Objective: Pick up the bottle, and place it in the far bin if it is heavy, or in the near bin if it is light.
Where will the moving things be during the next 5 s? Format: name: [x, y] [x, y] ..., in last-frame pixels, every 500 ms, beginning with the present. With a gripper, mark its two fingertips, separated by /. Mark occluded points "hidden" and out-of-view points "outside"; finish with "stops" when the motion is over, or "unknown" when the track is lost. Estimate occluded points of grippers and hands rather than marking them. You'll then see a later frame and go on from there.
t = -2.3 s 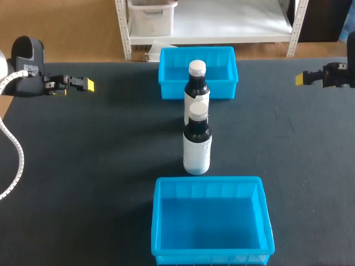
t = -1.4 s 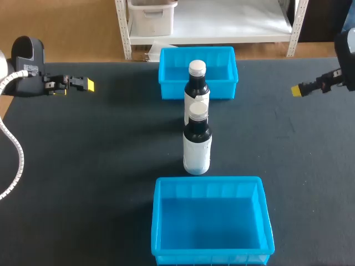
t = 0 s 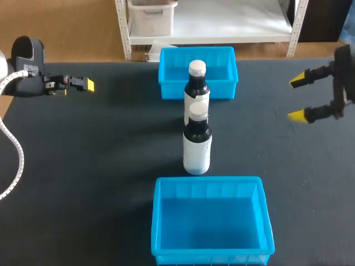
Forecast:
dark bottle with white label: [197, 142] [197, 142] [197, 142] [197, 142] [197, 142] [197, 142] [197, 142] [197, 142] [214, 132] [231, 122] [241, 121]
robot's right gripper: [290, 115]/[291, 86] [259, 129]/[259, 98] [233, 132]/[230, 103] [215, 135]/[214, 107] [202, 137]/[202, 110] [192, 139]/[192, 113] [192, 136]/[192, 116] [192, 131]/[192, 119] [200, 124]/[201, 111] [225, 111]/[226, 98] [239, 108]/[241, 94]

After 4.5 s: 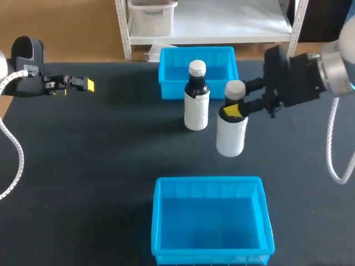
dark bottle with white label: [232, 121] [241, 121] [230, 133] [204, 156] [190, 175] [186, 189] [188, 192] stops
robot's right gripper: [226, 110]/[228, 97] [240, 108]/[241, 94] [232, 120]/[228, 105] [200, 148]/[191, 132] [186, 172]/[174, 156] [183, 186]/[171, 171] [186, 190]/[174, 176] [196, 190]/[172, 163] [233, 157]/[216, 130] [248, 112]/[246, 86] [232, 93]/[230, 69]

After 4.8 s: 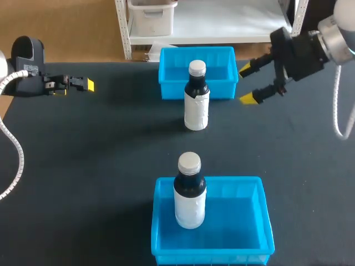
dark bottle with white label: [197, 98] [197, 98] [197, 98] [197, 98] [197, 98] [197, 99] [211, 96] [234, 90] [269, 88] [272, 108] [265, 133]
robot's right gripper: [242, 100]/[240, 76] [222, 92]/[220, 70] [205, 93]/[204, 71] [195, 94]/[194, 73] [193, 95]/[191, 74] [192, 91]/[191, 77] [193, 88]/[192, 79] [224, 78]/[223, 69] [268, 75]/[266, 65] [283, 92]/[275, 78] [276, 121]/[261, 105]

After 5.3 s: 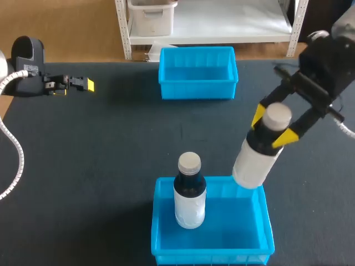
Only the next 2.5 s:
dark bottle with white label: [261, 147] [246, 173] [242, 186] [239, 189] [235, 188] [234, 187]
robot's right gripper: [270, 143]/[253, 128] [253, 173]/[235, 159] [248, 183]/[230, 171] [244, 186]/[226, 174] [246, 191]/[220, 175] [264, 178]/[229, 156]

